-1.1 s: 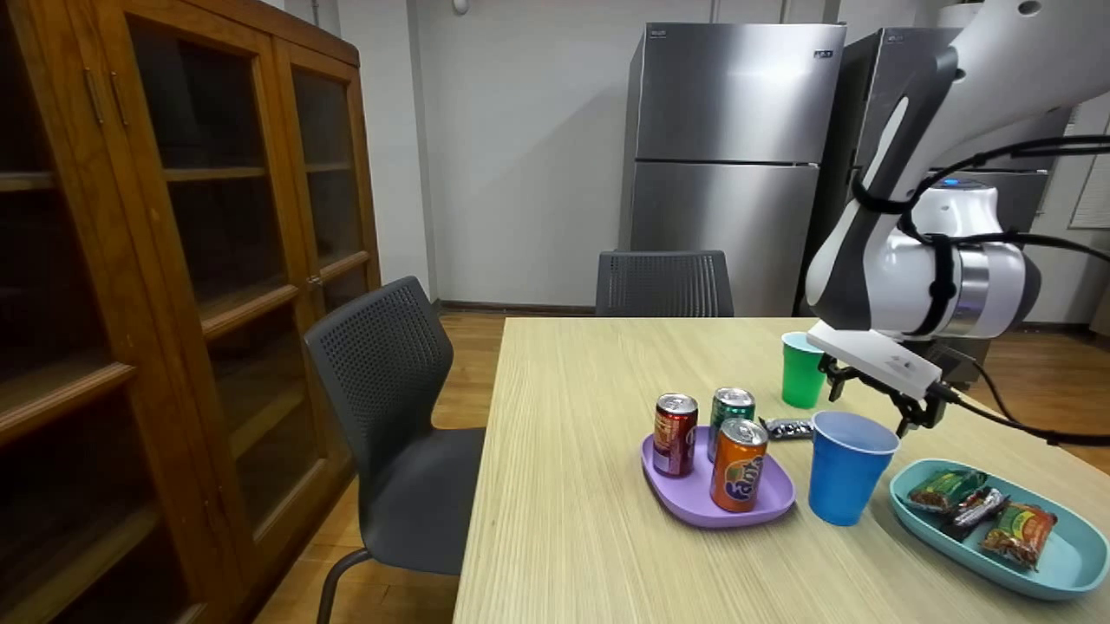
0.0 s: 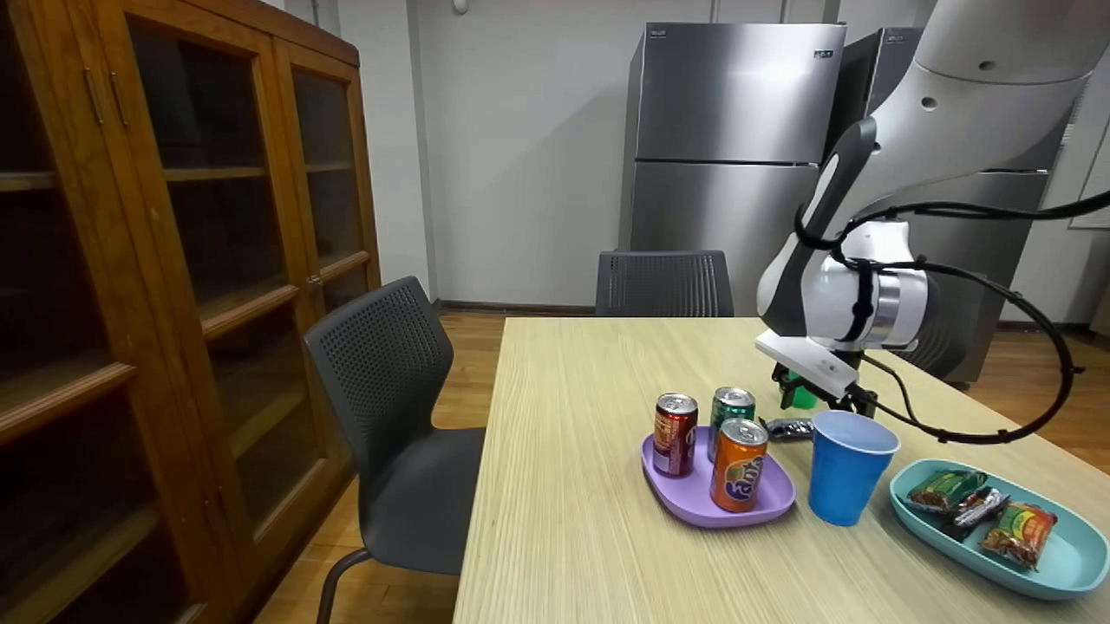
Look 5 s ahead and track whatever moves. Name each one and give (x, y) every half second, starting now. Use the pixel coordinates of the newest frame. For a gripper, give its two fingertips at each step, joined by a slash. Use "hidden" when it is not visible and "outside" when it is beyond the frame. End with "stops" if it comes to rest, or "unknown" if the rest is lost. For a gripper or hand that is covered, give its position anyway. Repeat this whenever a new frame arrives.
black and silver snack packet: (791, 428) (791, 428) (791, 428) (795, 420) (799, 413) (807, 407) (868, 431) (930, 454) (982, 476) (1009, 495) (1012, 506)
gripper: (838, 440)/(787, 410) (828, 438)/(780, 409) (823, 437)/(776, 408) (813, 437)/(782, 417) (804, 429)/(792, 422) (817, 420)/(805, 412) (869, 431)/(855, 422) (942, 457)/(924, 448) (1008, 491)/(985, 482) (1038, 511)/(1012, 502) (1038, 517)/(1005, 506)

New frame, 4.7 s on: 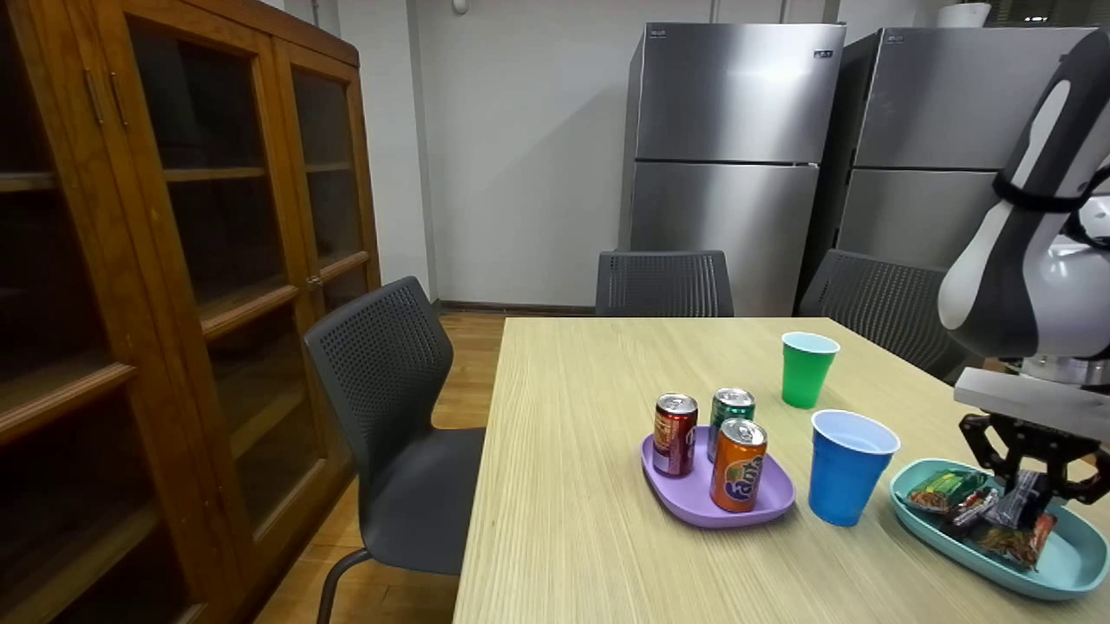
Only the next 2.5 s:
gripper: (1037, 514)/(1012, 505) (1045, 518)/(995, 502) (1068, 513)/(967, 481) (1050, 464)/(952, 434) (1047, 423)/(947, 396) (1043, 411)/(940, 391)

